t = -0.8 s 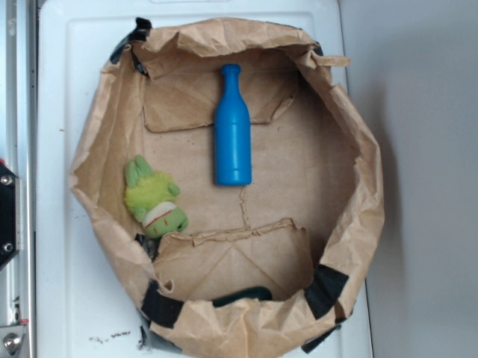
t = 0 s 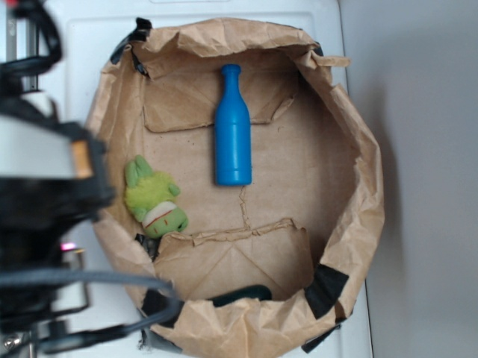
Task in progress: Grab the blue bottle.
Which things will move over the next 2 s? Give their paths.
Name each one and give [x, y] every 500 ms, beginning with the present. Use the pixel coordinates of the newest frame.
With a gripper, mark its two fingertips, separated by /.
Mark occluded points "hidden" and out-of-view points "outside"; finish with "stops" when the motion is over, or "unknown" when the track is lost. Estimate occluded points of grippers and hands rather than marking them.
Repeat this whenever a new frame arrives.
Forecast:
black robot gripper: [46, 153]/[73, 252] [145, 139]/[201, 219] [172, 134]/[232, 194] [187, 130]/[246, 178] [202, 126]/[261, 162]

